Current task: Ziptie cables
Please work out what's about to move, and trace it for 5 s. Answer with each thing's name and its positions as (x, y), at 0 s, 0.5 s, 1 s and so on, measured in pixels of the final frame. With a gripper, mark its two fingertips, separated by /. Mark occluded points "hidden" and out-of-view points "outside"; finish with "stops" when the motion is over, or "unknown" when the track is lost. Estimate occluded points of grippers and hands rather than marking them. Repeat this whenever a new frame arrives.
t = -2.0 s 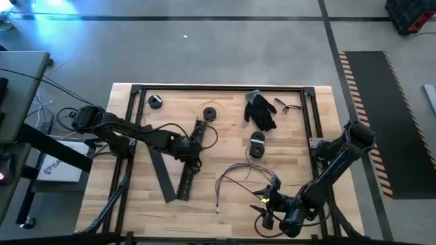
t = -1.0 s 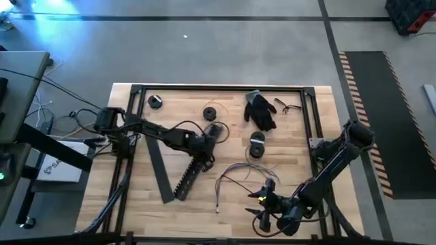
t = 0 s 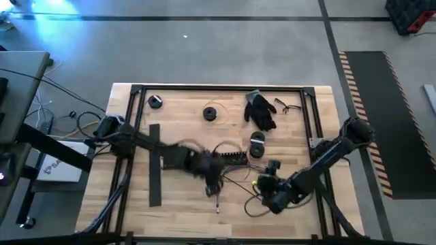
bundle of coloured wires: (240, 176) (240, 176) (238, 177) (236, 180) (234, 183) (228, 184) (216, 170) (211, 162) (211, 163) (211, 167) (209, 169)
black zip tie: (245, 191) (245, 191) (245, 194) (244, 202) (243, 208) (232, 211) (214, 198) (208, 190) (209, 190) (211, 190) (217, 190)
left gripper: (214, 180)/(213, 167) (219, 205)/(207, 197) (219, 197)/(211, 193) (214, 194)/(211, 192) (210, 196)/(207, 194) (198, 191)/(195, 189) (183, 173)/(180, 171) (178, 165)/(176, 163) (179, 167)/(177, 165) (183, 172)/(181, 170) (176, 182)/(174, 180)
right gripper: (255, 191)/(258, 178) (254, 172)/(257, 163) (254, 170)/(256, 164) (258, 172)/(259, 169) (258, 175)/(259, 172) (256, 181)/(257, 178) (247, 171)/(247, 169) (242, 161)/(242, 158) (235, 160)/(235, 155) (220, 162)/(223, 148) (223, 163)/(224, 159)

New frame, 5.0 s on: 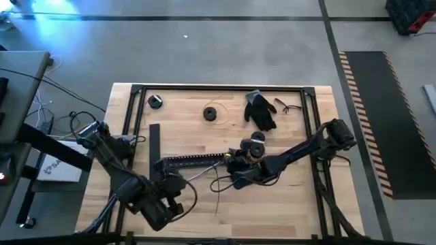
black slotted cable duct: (205, 161) (205, 161) (205, 161) (206, 161) (206, 161) (206, 161) (211, 167) (214, 174) (213, 179) stops
bundle of coloured wires: (209, 169) (208, 162) (206, 161) (208, 162) (210, 162) (212, 163) (216, 168) (218, 174) (218, 179) stops
black zip tie: (217, 190) (206, 184) (200, 189) (202, 188) (204, 187) (204, 187) (209, 194) (212, 201) (213, 207) stops
left gripper: (176, 182)/(174, 180) (165, 167)/(163, 165) (166, 164)/(163, 162) (168, 165)/(166, 163) (171, 166)/(169, 164) (174, 167)/(172, 165) (181, 172)/(180, 169) (181, 174)/(179, 172) (171, 174)/(166, 172) (161, 173)/(151, 170) (161, 178)/(149, 176)
right gripper: (223, 163)/(224, 159) (234, 161)/(234, 158) (234, 161)/(234, 158) (237, 161)/(238, 159) (241, 162)/(241, 160) (246, 161)/(246, 159) (250, 164)/(249, 161) (252, 168)/(251, 165) (250, 170)/(250, 166) (243, 163)/(245, 158) (243, 162)/(245, 157)

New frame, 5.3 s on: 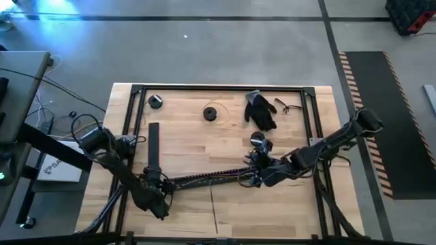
flat black duct cover: (154, 163) (154, 162) (153, 161) (162, 156) (167, 154) (170, 157) (173, 160) (180, 161) (190, 165) (193, 167) (202, 166)
left gripper: (160, 180)/(148, 180) (159, 178)/(147, 177) (157, 177)/(146, 176) (162, 172)/(151, 169) (163, 171)/(153, 166) (163, 170)/(154, 163) (164, 170)/(158, 160) (170, 171)/(166, 160) (177, 174)/(174, 163) (178, 175)/(176, 164) (183, 169)/(176, 156)
right gripper: (243, 162)/(245, 157) (242, 163)/(244, 158) (242, 165)/(244, 159) (241, 165)/(243, 160) (240, 165)/(242, 159) (240, 167)/(241, 161) (239, 171)/(240, 166) (239, 174)/(239, 168) (237, 177)/(237, 170) (220, 167)/(219, 156) (226, 167)/(225, 156)

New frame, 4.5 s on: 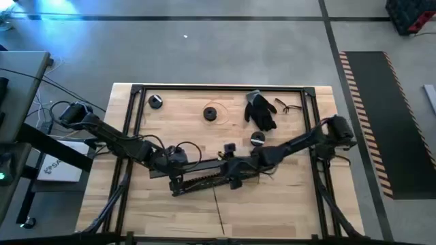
flat black duct cover: (193, 167) (202, 166) (210, 166) (206, 153) (202, 143) stops
left gripper: (178, 175)/(176, 164) (183, 169)/(176, 156) (188, 163)/(175, 148) (191, 159)/(181, 147) (193, 153)/(187, 144) (193, 148)/(191, 137) (194, 148)/(192, 137) (195, 147)/(195, 136) stops
right gripper: (220, 167)/(219, 156) (226, 167)/(225, 156) (232, 167)/(230, 156) (231, 154)/(230, 144) (229, 145)/(229, 135) stops

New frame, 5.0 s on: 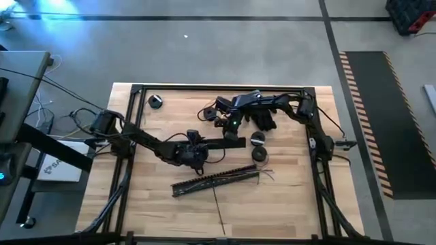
flat black duct cover: (202, 144) (201, 147) (200, 151) (200, 156) (204, 164) (207, 171) (208, 173) (209, 176) (209, 178) stops
left gripper: (197, 150)/(196, 140) (197, 153)/(196, 142) (196, 157)/(194, 146) (195, 162)/(192, 151) (198, 171)/(196, 160) (202, 178)/(200, 166) (210, 179)/(208, 167) (212, 181)/(210, 170) (212, 183)/(210, 172) stops
right gripper: (230, 148)/(230, 138) (230, 147)/(229, 138) (238, 147)/(234, 140) (266, 158)/(256, 152) (258, 170)/(257, 161) (254, 178)/(259, 167) (262, 172)/(264, 167) (265, 172)/(266, 168) (261, 174)/(263, 170) (256, 178)/(258, 168) (246, 178)/(247, 168)

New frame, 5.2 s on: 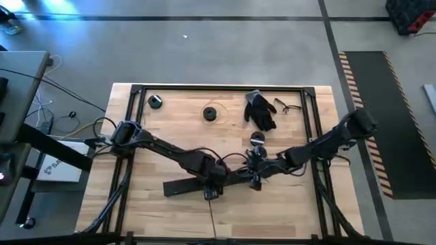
black zip tie: (211, 212) (209, 213) (208, 212) (208, 211) (208, 211) (208, 211) (208, 211) (207, 209) (202, 208) (200, 208) (197, 211)
left gripper: (213, 187)/(211, 176) (212, 189)/(210, 177) (209, 188)/(207, 176) (202, 189)/(199, 177) (196, 191)/(193, 179) (187, 191)/(184, 180) (174, 193)/(170, 183) (163, 195)/(159, 186) (163, 193)/(159, 184) (161, 190)/(157, 181) (166, 190)/(161, 180)
right gripper: (240, 177)/(240, 168) (237, 178)/(237, 171) (235, 178)/(235, 171) (235, 178)/(234, 171) (235, 178)/(234, 171) (235, 178)/(234, 171) (236, 177)/(235, 170) (239, 177)/(238, 168) (247, 177)/(245, 167) stops

